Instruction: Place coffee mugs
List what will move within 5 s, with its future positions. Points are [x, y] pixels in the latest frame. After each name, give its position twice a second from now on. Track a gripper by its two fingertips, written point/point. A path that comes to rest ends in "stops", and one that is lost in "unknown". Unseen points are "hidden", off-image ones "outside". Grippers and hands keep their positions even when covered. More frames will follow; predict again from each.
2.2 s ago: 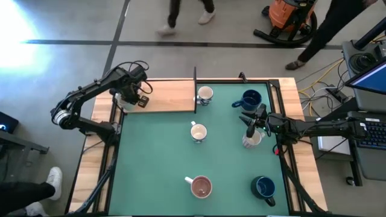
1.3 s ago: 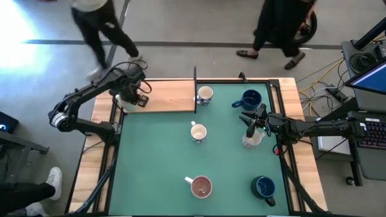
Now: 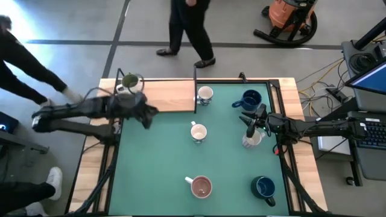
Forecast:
robot's left gripper: [158, 109]/[159, 111] [172, 139]/[172, 141] [182, 152]/[182, 155] [181, 151]/[182, 154] [181, 152]/[182, 154] [180, 151]/[181, 154] [179, 152]/[180, 155] [176, 151]/[177, 154] stops
robot's right gripper: [239, 116]/[241, 113] [239, 116]/[241, 112] [240, 112]/[241, 110] [242, 107]/[242, 105] [237, 109]/[240, 106] [229, 113]/[230, 108] [217, 106]/[218, 102] [207, 108]/[207, 103] [203, 122]/[204, 119] [202, 127]/[203, 124] [202, 129]/[202, 129]

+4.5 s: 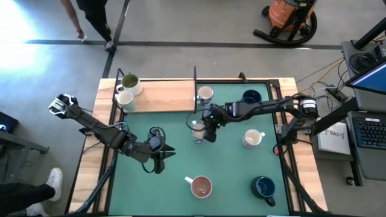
white mug with blue pattern: [198, 133] [196, 136] [190, 135] [181, 132] [176, 126] [174, 125] [173, 124] stops
robot's left gripper: [175, 150]/[176, 153] [175, 150]/[175, 153] [173, 149]/[174, 152] [170, 147]/[171, 150] stops
robot's right gripper: [202, 127]/[203, 124] [202, 129]/[202, 129] [193, 126]/[193, 126] [182, 122]/[182, 122] [177, 117]/[177, 117] [176, 118]/[176, 117] [178, 117]/[178, 113] [203, 116]/[203, 112] [209, 101]/[209, 97] [208, 101]/[208, 98] [209, 101]/[209, 101]

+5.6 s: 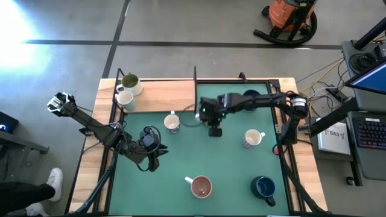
white mug with dark checks: [206, 116] [198, 127] stops
robot's left gripper: [168, 148]/[168, 151] [167, 148]/[168, 151] [167, 149]/[167, 151] [167, 153]/[167, 155] [167, 153]/[167, 155] [167, 153]/[167, 155] [167, 153]/[167, 156] [166, 155]/[166, 158] [164, 157]/[164, 159] stops
robot's right gripper: [208, 122]/[208, 122] [201, 131]/[201, 131] [200, 131]/[200, 130] [198, 131]/[198, 131] [197, 132]/[197, 131] [196, 130]/[196, 128] [208, 147]/[208, 145] [206, 171]/[206, 171] [205, 181]/[206, 177] [202, 185]/[204, 180] [202, 186]/[204, 181]

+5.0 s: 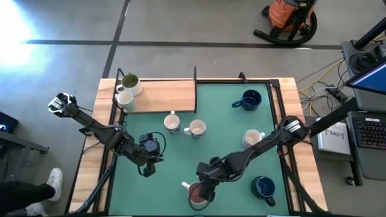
white mug with pink interior: [197, 193] [194, 185] [188, 172] [189, 155] stops
robot's left gripper: [163, 157]/[163, 160] [163, 157]/[163, 160] [161, 156]/[162, 159] [161, 156]/[162, 159] [164, 148]/[164, 151] [167, 135]/[168, 138] [168, 128]/[169, 133] [168, 126]/[168, 132] [169, 128]/[169, 129] [162, 114]/[162, 115] [153, 102]/[154, 103]
robot's right gripper: [202, 186]/[204, 181] [201, 182]/[201, 181] [191, 162]/[191, 162] [191, 144]/[191, 144] [191, 148]/[192, 145] [196, 144]/[197, 139] [207, 138]/[208, 134] [210, 138]/[211, 134] [210, 138]/[211, 134] [212, 138]/[212, 133] [213, 135]/[213, 130]

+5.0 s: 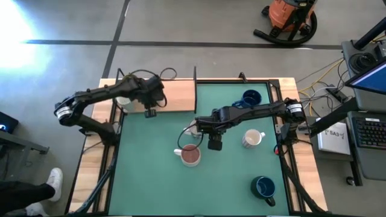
robot's left gripper: [153, 102]/[154, 103] [150, 96]/[150, 97] [153, 96]/[154, 98] [154, 89]/[155, 91] [153, 85]/[153, 88] [150, 89]/[151, 91] [150, 88]/[150, 90] [148, 86]/[149, 88] [149, 86]/[149, 89] [150, 85]/[152, 89] [164, 105]/[165, 109]
robot's right gripper: [213, 135]/[213, 130] [213, 132]/[213, 127] [213, 128]/[214, 123] [214, 121]/[214, 117] [215, 115]/[215, 111] [215, 114]/[216, 110] [215, 114]/[216, 110] [215, 114]/[216, 110] [215, 115]/[216, 110] [218, 115]/[218, 110] [224, 119]/[225, 114]

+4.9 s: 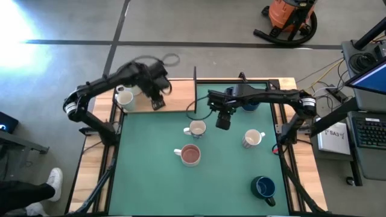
white mug with pink interior: [190, 155] [190, 155] [190, 155] [190, 155] [191, 156] [191, 158] [189, 158] [188, 159] [176, 146] [162, 136] [152, 129]
robot's left gripper: [160, 98]/[161, 102] [175, 131]/[177, 135] [182, 138]/[184, 141] [184, 141]/[186, 144] [184, 142]/[186, 146] [185, 146]/[186, 150] [185, 148]/[187, 151] [186, 149]/[186, 149] [174, 137]/[174, 137] [158, 128]/[158, 128] [144, 123]/[145, 123]
robot's right gripper: [222, 116]/[223, 111] [227, 135]/[228, 131] [226, 145]/[228, 141] stops

